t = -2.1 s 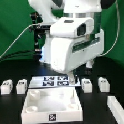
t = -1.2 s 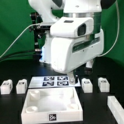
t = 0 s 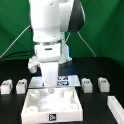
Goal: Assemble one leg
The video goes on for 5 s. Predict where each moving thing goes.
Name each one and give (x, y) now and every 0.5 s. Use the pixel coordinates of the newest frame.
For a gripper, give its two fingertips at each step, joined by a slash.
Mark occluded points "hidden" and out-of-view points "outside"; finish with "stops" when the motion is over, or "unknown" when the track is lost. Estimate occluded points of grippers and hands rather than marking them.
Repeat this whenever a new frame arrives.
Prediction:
white square tabletop: (52, 104) (52, 105) (52, 106) (53, 106) (60, 109) (77, 115) (85, 115) (88, 115) stops
gripper: (51, 92)/(50, 83) (50, 95)/(50, 88) (50, 92)/(50, 91) (50, 92)/(50, 91) (58, 93)/(58, 92) (74, 99)/(74, 98) (79, 99)/(79, 98) (80, 98)/(80, 97) (81, 102)/(79, 94) (81, 103)/(78, 93) (80, 102)/(79, 92)

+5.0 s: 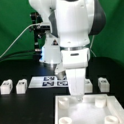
white table leg with markers: (104, 85) (104, 85) (104, 85) (104, 85) (104, 85) (104, 85) (104, 85) (104, 85) (107, 84) (107, 84) (106, 81)
gripper: (80, 102)/(79, 92) (91, 89)/(99, 81) (97, 86)/(113, 80) (101, 83)/(119, 79) (99, 80)/(116, 78) (100, 81)/(118, 79) (99, 83)/(116, 80) (99, 86)/(116, 83) (104, 85)/(112, 84) (104, 85)/(112, 84) (103, 81)/(111, 80)

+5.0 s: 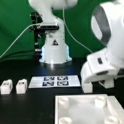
white table leg with markers: (106, 81) (100, 66) (100, 72) (95, 75) (97, 83) (107, 94) (113, 100) (113, 102) (111, 104) (112, 105) (110, 104)
gripper: (103, 81)/(111, 80) (96, 67)/(105, 65) (96, 69)/(105, 68) (88, 71)/(99, 69) (89, 76)/(101, 74) (101, 90)/(113, 88) (107, 95)/(119, 92) (106, 97)/(117, 94) (105, 100)/(116, 98) (105, 101)/(117, 98) (104, 101)/(116, 98)

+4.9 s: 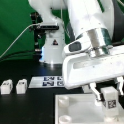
white table leg with markers: (110, 103) (109, 105) (109, 105) (109, 105) (109, 105) (110, 105) (112, 105) (111, 105) (111, 104) (114, 103) (116, 103)
gripper: (105, 100)/(116, 98) (98, 102)/(122, 96) (97, 102)/(123, 96) (99, 100)/outside (100, 96)/outside (99, 101)/(123, 92) (101, 102)/(121, 95) (104, 101)/(115, 97) (107, 99)/(120, 100) (116, 97)/outside (119, 96)/outside

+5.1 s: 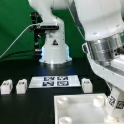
white table leg with markers: (116, 103) (116, 103) (116, 103) (115, 104) (114, 104) (112, 104) (110, 105) (111, 106) stops
gripper: (117, 95)/outside (111, 95)/outside (111, 97)/outside (101, 102)/outside (105, 101)/(118, 98) (105, 101)/(117, 99) (108, 99)/(119, 102) (111, 100)/(118, 105) (110, 100)/(120, 107) (103, 101)/outside (96, 105)/outside

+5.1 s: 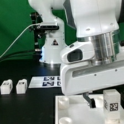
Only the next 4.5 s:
gripper: (96, 107)/(123, 100) (101, 106)/(117, 102) (102, 104)/(114, 105) (112, 100)/(116, 105) (106, 98)/(120, 108) (97, 101)/(123, 102) (99, 104)/(122, 101) (105, 102)/(118, 103) (111, 101)/(116, 106) (109, 99)/(121, 108)

